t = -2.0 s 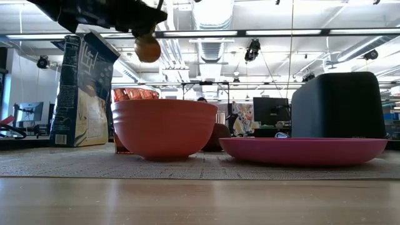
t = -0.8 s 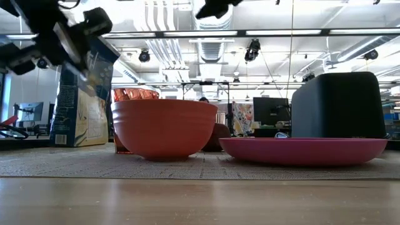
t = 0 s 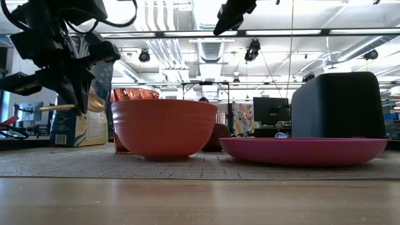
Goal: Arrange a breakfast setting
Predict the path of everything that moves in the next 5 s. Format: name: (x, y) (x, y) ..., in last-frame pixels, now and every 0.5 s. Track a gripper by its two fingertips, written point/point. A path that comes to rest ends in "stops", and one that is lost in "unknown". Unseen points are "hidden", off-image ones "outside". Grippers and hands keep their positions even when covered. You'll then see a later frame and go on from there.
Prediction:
gold spoon: (76, 105) (83, 122) (85, 126) (88, 129) (89, 128) (87, 129) (81, 138) (78, 145) (76, 151) stops
robot's left gripper: (83, 111)/(82, 112) (90, 126)/(89, 126) (90, 134)/(89, 134) (98, 136)/(97, 136) (96, 130)/(95, 131) (94, 136)/(93, 137) (82, 144)/(80, 145) (86, 144)/(75, 150) (93, 131)/(74, 141) (112, 62)/(99, 70) (117, 34)/(106, 35)
robot's right gripper: (222, 29)/(219, 34) (234, 32)/(231, 37) (237, 33)/(234, 38) (235, 32)/(232, 38) stops

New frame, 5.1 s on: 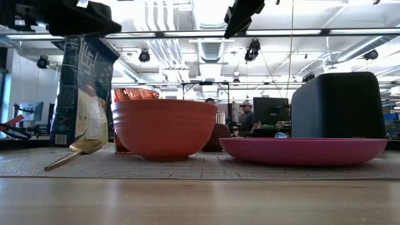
robot's left gripper: (119, 30)/(108, 30) (129, 13)/(119, 10) (110, 9)/(102, 2) (92, 19)/(82, 12) (87, 30)/(77, 24) (87, 34)/(77, 28) stops
robot's right gripper: (233, 31)/(230, 37) (233, 31)/(230, 37) (231, 30)/(228, 36) (230, 30)/(228, 36) (230, 30)/(228, 36) (230, 30)/(228, 36) (230, 30)/(228, 36) (230, 30)/(228, 36) (230, 32)/(227, 37) (246, 5)/(244, 10) (306, 19)/(301, 25)

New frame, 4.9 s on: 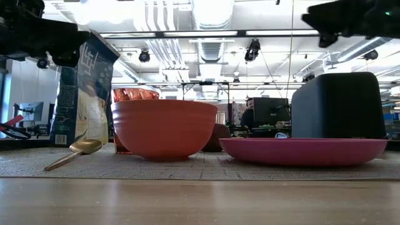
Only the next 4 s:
robot's right gripper: (301, 14)/(296, 20) (308, 34)/(305, 39) (306, 49)/(304, 53) (305, 53)/(303, 56) stops

